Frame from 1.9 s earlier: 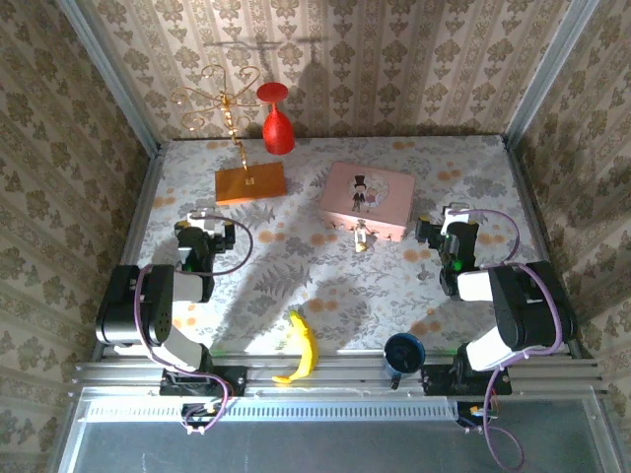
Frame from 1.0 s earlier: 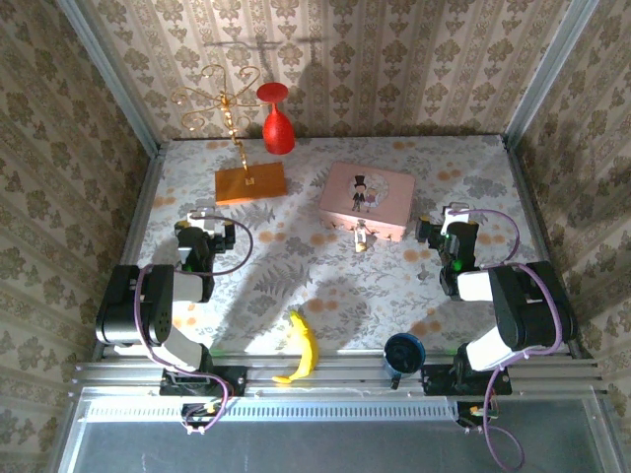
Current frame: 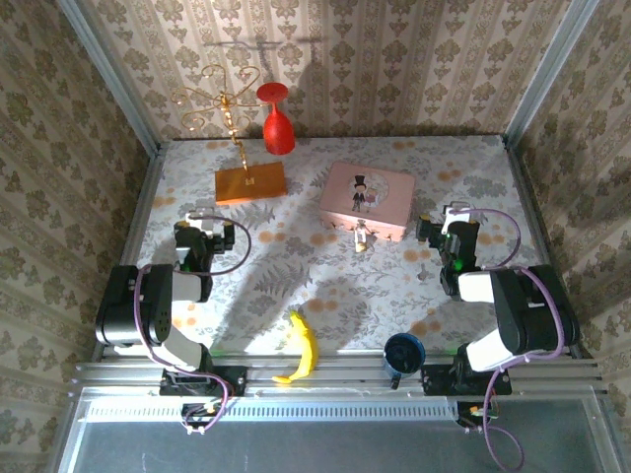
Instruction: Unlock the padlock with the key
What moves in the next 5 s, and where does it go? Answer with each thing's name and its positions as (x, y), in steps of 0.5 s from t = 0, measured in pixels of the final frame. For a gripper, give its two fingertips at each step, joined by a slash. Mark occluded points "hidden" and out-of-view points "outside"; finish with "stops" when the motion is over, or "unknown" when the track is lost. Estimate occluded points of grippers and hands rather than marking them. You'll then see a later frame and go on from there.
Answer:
small silver key: (422, 273) (422, 273) hidden hidden hidden hidden hidden hidden (348, 246) (326, 240) (313, 232)
robot's left gripper: (191, 221)/(225, 221) (176, 211)/(214, 208) (209, 220)/(244, 216) (218, 228)/(252, 223) (221, 231)/(255, 227) (223, 229)/(257, 224) (226, 226)/(260, 222) (231, 219)/(264, 216) (249, 212)/(279, 213) (277, 210)/(292, 215) (293, 214)/(303, 221)
robot's right gripper: (428, 216)/(462, 220) (454, 204)/(491, 213) (437, 264)/(452, 270) (418, 277)/(431, 282) (414, 276)/(426, 280) (409, 273)/(415, 274) (404, 269)/(404, 269) (399, 259)/(399, 259) (356, 250)/(356, 250) (328, 241)/(328, 241) (316, 232)/(316, 232)

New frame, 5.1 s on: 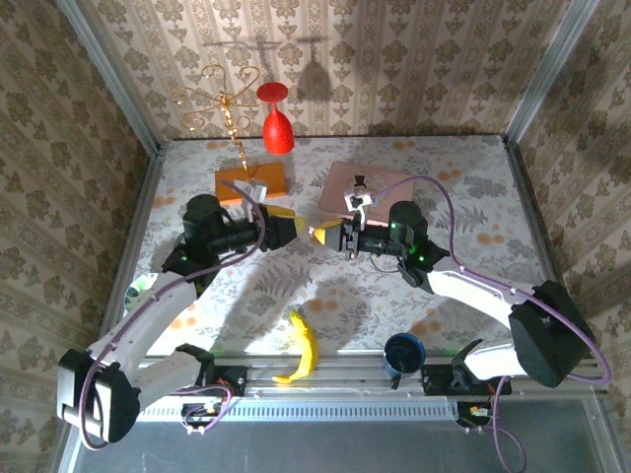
robot's left gripper: (295, 213)/(304, 221) (304, 213)/(308, 219) (305, 215)/(308, 219) (308, 216)/(308, 216) (311, 221)/(311, 221) (312, 220)/(312, 221) (311, 219)/(311, 219) (311, 218)/(311, 218) (308, 213)/(310, 216) (277, 197)/(300, 201) (296, 200)/(326, 201)
robot's right gripper: (316, 231)/(316, 231) (313, 229)/(313, 229) (312, 229)/(312, 229) (312, 230)/(312, 229) (312, 231)/(317, 224) (310, 234)/(314, 228) (309, 236)/(312, 231) (309, 235)/(310, 234) (317, 231)/(317, 231) (365, 225)/(365, 225) (427, 238)/(427, 238)

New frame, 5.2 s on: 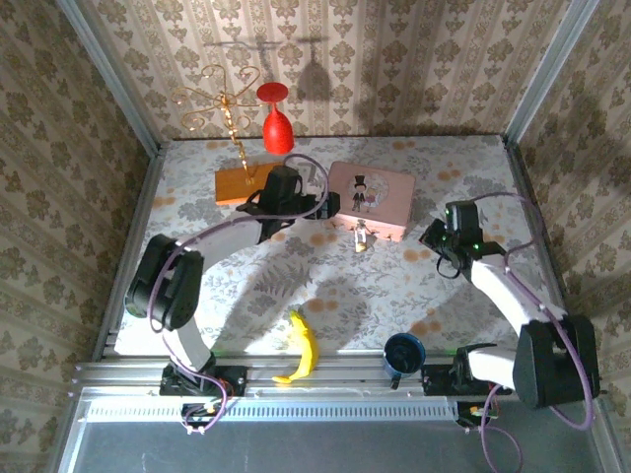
brass padlock: (361, 241) (361, 241) (358, 234) (351, 239) (344, 245) hidden hidden hidden hidden hidden hidden
pink tin case: (367, 201) (367, 201) (355, 191) (334, 202) (320, 208) stops
robot's left gripper: (307, 197)/(336, 200) (315, 201)/(343, 203) (314, 205)/(341, 206) (296, 227)/(325, 226) (281, 232)/(312, 226) (298, 251)/(330, 246) (334, 254)/(359, 251) (342, 244)/(364, 242) (343, 242)/(358, 240) (346, 242)/(354, 241) (347, 243)/(359, 241)
robot's right gripper: (431, 234)/(431, 234) (420, 205)/(420, 205) (405, 188)/(405, 188) (379, 187)/(379, 187) (373, 194)/(373, 194) (404, 216)/(404, 216) (413, 235)/(413, 235) (419, 230)/(419, 230) (415, 233)/(415, 233) (400, 243)/(400, 243) (399, 256)/(399, 256)

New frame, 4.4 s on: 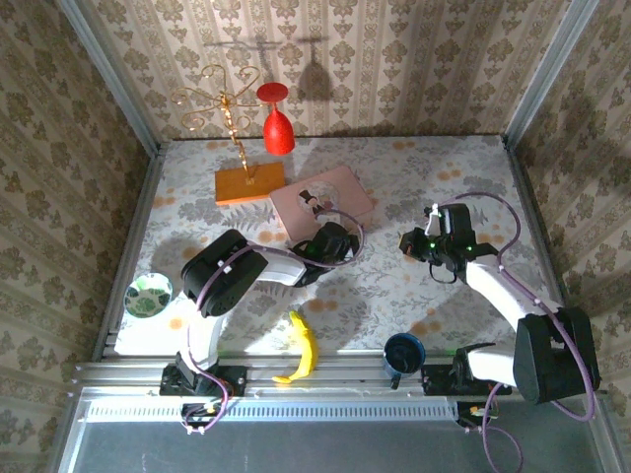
small silver key: (400, 236) (397, 240) (395, 245) (390, 249) (377, 251) (371, 258) (368, 258) (369, 252) (369, 251) stops
robot's left gripper: (346, 241)/(355, 241) (347, 242)/(359, 241) (348, 244)/(357, 242) (351, 252)/(354, 252) (359, 247)/(361, 246) (362, 243)/(364, 242) (361, 239)/(362, 238) stops
robot's right gripper: (401, 243)/(401, 243) (399, 255)/(399, 255) (397, 254)/(397, 254) (390, 253)/(390, 253) (378, 255)/(378, 256) (373, 265)/(373, 265) (367, 263)/(367, 263) (369, 258)/(369, 258) (369, 257)/(369, 257) (369, 256)/(369, 256) (369, 252)/(369, 252)

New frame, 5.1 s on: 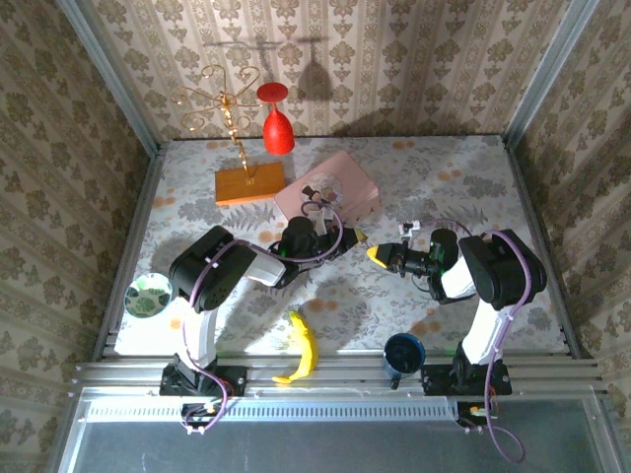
pink tin case: (327, 196) (327, 196) (328, 197) (329, 197) (330, 198) (330, 197) (330, 195) (329, 194) (332, 196) (336, 199) (339, 201)
robot's right gripper: (369, 252)/(369, 252) (369, 253)/(369, 253) (366, 248)/(366, 248) (369, 245)/(369, 245) (370, 249)/(370, 249) (368, 249)/(368, 249) (366, 245)/(366, 245) (366, 242)/(366, 242) (366, 244)/(366, 244) (370, 243)/(375, 249) (386, 244)/(395, 247)

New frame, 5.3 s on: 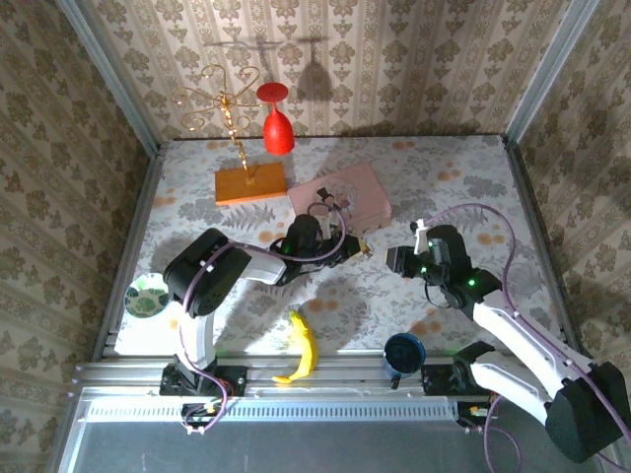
robot's right gripper: (388, 253)/(397, 252) (366, 268)/(374, 264) (361, 264)/(369, 260) (360, 261)/(368, 257) (360, 261)/(368, 257) (365, 262)/(374, 256) (364, 269)/(373, 264) (360, 268)/(366, 263) (359, 264)/(366, 259) (361, 258)/(362, 258) (361, 258)/(361, 258)

